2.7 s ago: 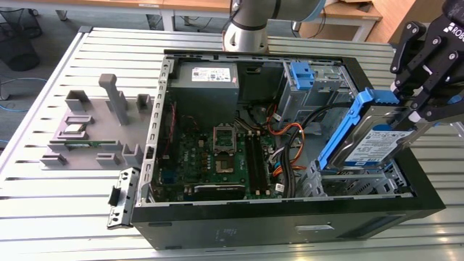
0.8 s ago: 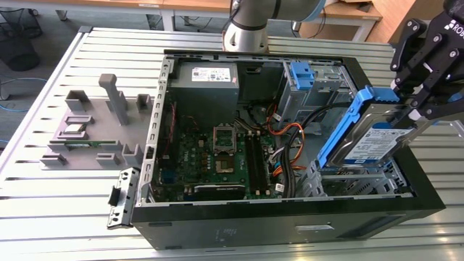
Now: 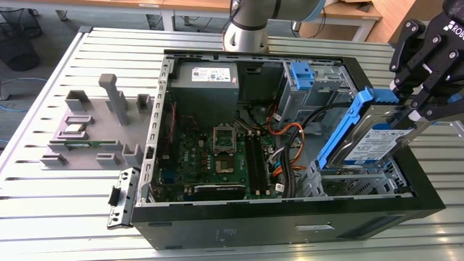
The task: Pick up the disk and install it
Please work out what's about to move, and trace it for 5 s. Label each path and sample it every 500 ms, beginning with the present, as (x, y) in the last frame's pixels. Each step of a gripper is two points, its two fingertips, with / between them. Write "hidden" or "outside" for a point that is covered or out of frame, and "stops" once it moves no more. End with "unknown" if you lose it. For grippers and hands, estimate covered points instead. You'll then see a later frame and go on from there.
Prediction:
hard disk in blue caddy: (377, 131) (377, 132) (377, 132) (376, 133) (375, 134) (374, 136) (373, 138) (372, 140) (370, 142) (368, 145) (367, 147)
gripper: (389, 109)/(399, 124) (389, 109)/(399, 124) (389, 110)/(398, 125) (388, 110)/(398, 125) (387, 112)/(396, 126) (386, 113)/(395, 128) (384, 115)/(393, 130) (382, 117)/(391, 132) (381, 119)/(389, 134) (378, 122)/(387, 137) (376, 126)/(384, 140)

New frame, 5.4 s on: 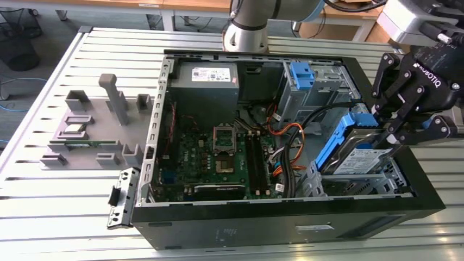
hard disk in blue caddy: (365, 149) (364, 152) (362, 155) (360, 157) (358, 159) (351, 169) (344, 178) (340, 183) stops
gripper: (373, 129)/(381, 143) (370, 133)/(377, 147) (367, 136)/(374, 150) (364, 139)/(371, 153) (362, 141)/(369, 155) (362, 142)/(369, 156) (361, 140)/(370, 157) (361, 138)/(371, 159) (358, 140)/(368, 161) stops

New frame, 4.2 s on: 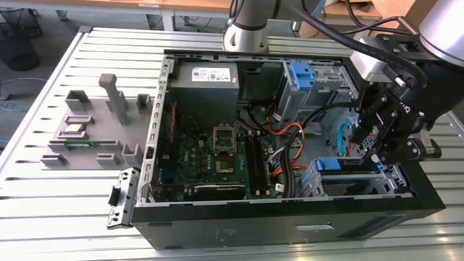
gripper: (357, 141)/(367, 162) (357, 141)/(367, 162) (357, 141)/(367, 162) (358, 140)/(368, 162) (359, 138)/(370, 160) (360, 137)/(371, 158) (360, 136)/(371, 158) (360, 136)/(370, 157) (359, 134)/(369, 155) (358, 132)/(368, 152) (357, 129)/(367, 150)

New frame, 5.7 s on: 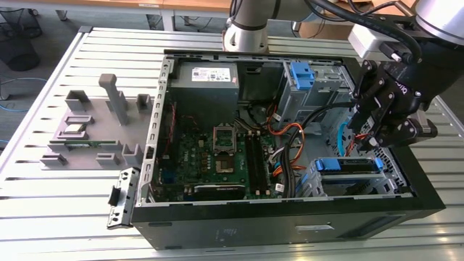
gripper: (356, 127)/(365, 147) (356, 125)/(365, 145) (356, 124)/(365, 143) (356, 122)/(366, 141) (357, 120)/(367, 139) (359, 118)/(368, 137) (362, 117)/(371, 135) (361, 118)/(371, 136) (360, 119)/(369, 137) stops

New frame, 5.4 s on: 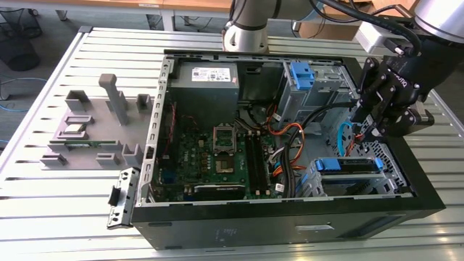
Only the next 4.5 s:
gripper: (359, 121)/(368, 138) (359, 122)/(367, 137) (361, 126)/(365, 134) (361, 127)/(364, 132) (363, 129)/(363, 130) (363, 129)/(363, 130) (362, 129)/(363, 131) stops

